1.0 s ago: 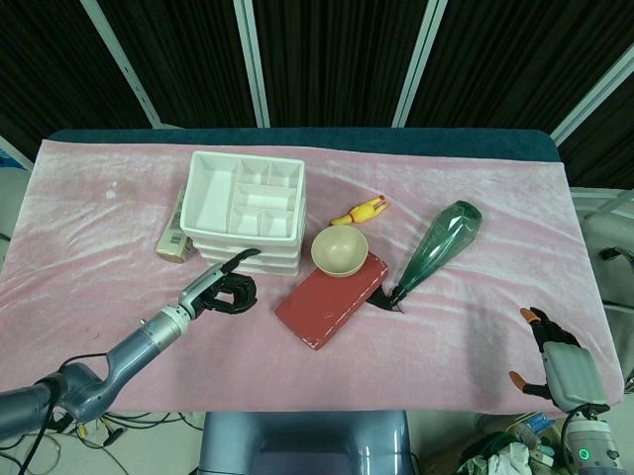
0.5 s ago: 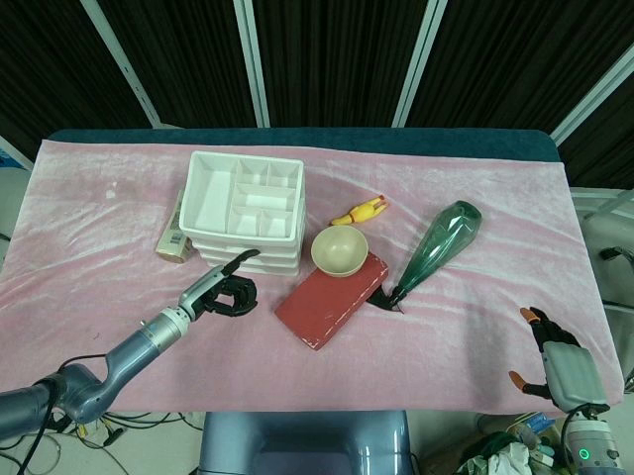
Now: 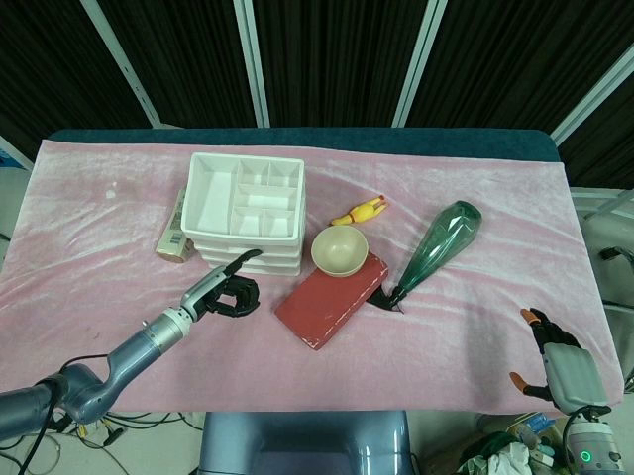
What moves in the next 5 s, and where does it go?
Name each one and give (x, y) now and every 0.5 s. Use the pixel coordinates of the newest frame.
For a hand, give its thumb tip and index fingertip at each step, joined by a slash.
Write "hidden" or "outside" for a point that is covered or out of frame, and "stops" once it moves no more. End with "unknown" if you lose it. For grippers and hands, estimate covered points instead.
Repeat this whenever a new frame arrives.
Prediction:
clear plastic drawer: (248, 228) (248, 228) (247, 233) (247, 238) (248, 244) (250, 249) stops
left robot hand: (259, 302)/(263, 251) (260, 303)/(263, 251) (258, 308)/(266, 260) (257, 315)/(266, 269) (257, 326)/(269, 278) (259, 340)/(275, 291) (256, 350)/(274, 294) (245, 342)/(257, 280) (233, 322)/(238, 262) (236, 324)/(244, 271) (237, 325)/(246, 278)

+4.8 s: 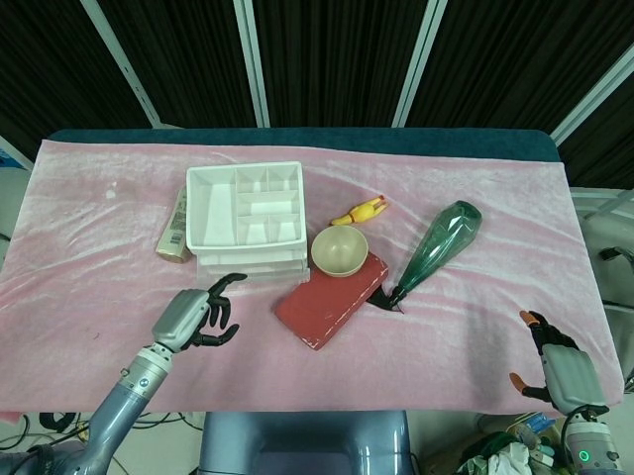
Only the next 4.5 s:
clear plastic drawer: (251, 250) (251, 252) (252, 258) (253, 264) (254, 270) stops
left robot hand: (238, 325)/(247, 276) (236, 326)/(246, 280) (237, 334)/(248, 289) (239, 342)/(251, 298) (239, 351)/(253, 306) (240, 356)/(255, 311) (240, 363)/(255, 312) (228, 380)/(244, 315) (158, 372)/(154, 300) (93, 365)/(69, 292)
right robot hand: (510, 373)/(520, 312) (510, 374)/(520, 312) (510, 374)/(520, 312) (510, 374)/(520, 312) (509, 374)/(519, 312) (509, 374)/(520, 312) (509, 374)/(520, 312) (510, 373)/(520, 311) (510, 364)/(521, 302) (507, 357)/(519, 295)

